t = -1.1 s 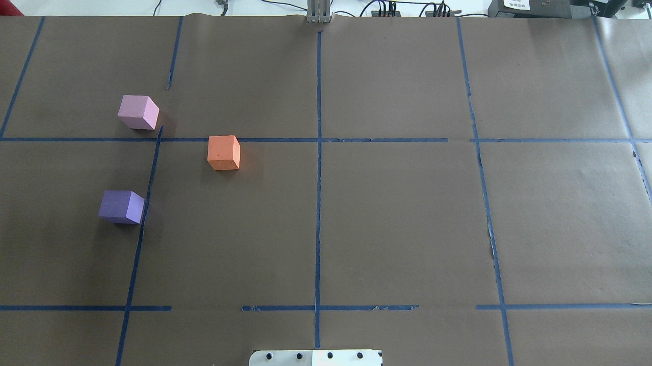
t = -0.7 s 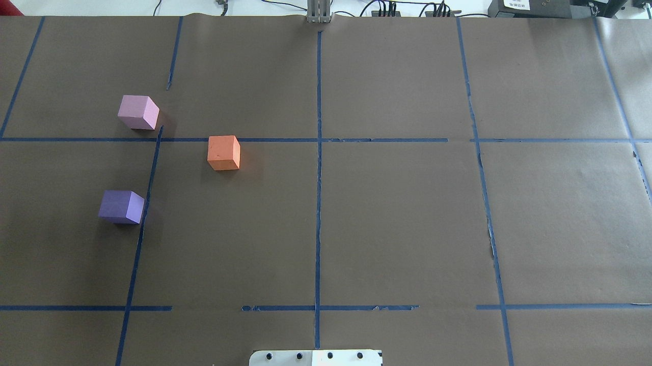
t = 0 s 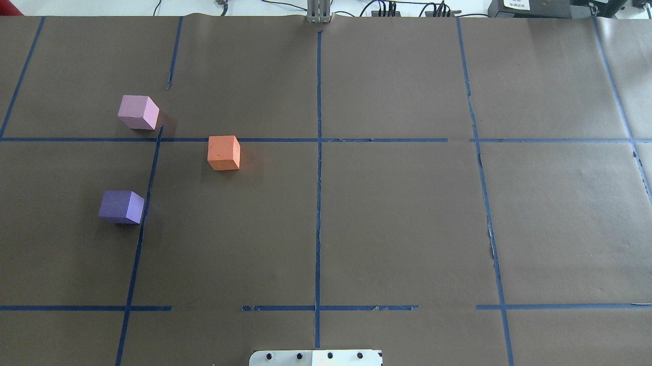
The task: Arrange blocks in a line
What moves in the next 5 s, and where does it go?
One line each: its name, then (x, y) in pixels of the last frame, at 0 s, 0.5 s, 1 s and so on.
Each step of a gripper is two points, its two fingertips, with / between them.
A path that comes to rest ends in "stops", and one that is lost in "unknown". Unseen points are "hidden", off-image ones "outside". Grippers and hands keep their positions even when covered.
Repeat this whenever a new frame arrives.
orange block: (224, 153) (224, 153) (224, 153) (224, 153) (224, 153) (188, 152) (149, 152) (130, 153) (131, 156) stops
robot's left gripper: outside (69, 93)/(108, 98) (178, 137)/(217, 137) (202, 150)/(239, 147) (201, 152)/(237, 149) (206, 155)/(236, 153) (157, 147)/(179, 147) (114, 153)/(136, 155) (116, 155)/(142, 158) (81, 134)/(119, 137) outside

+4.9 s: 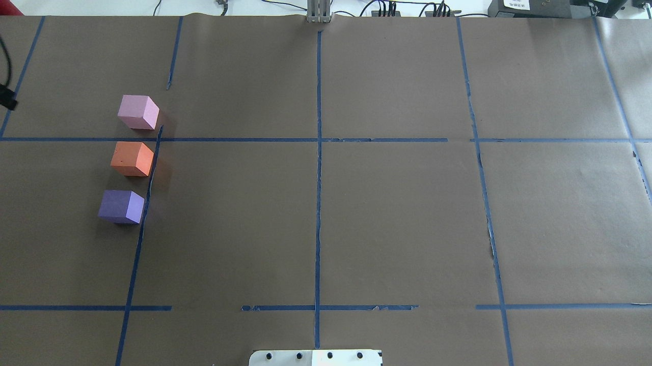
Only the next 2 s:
robot's left gripper: outside/(15, 107) outside outside outside outside

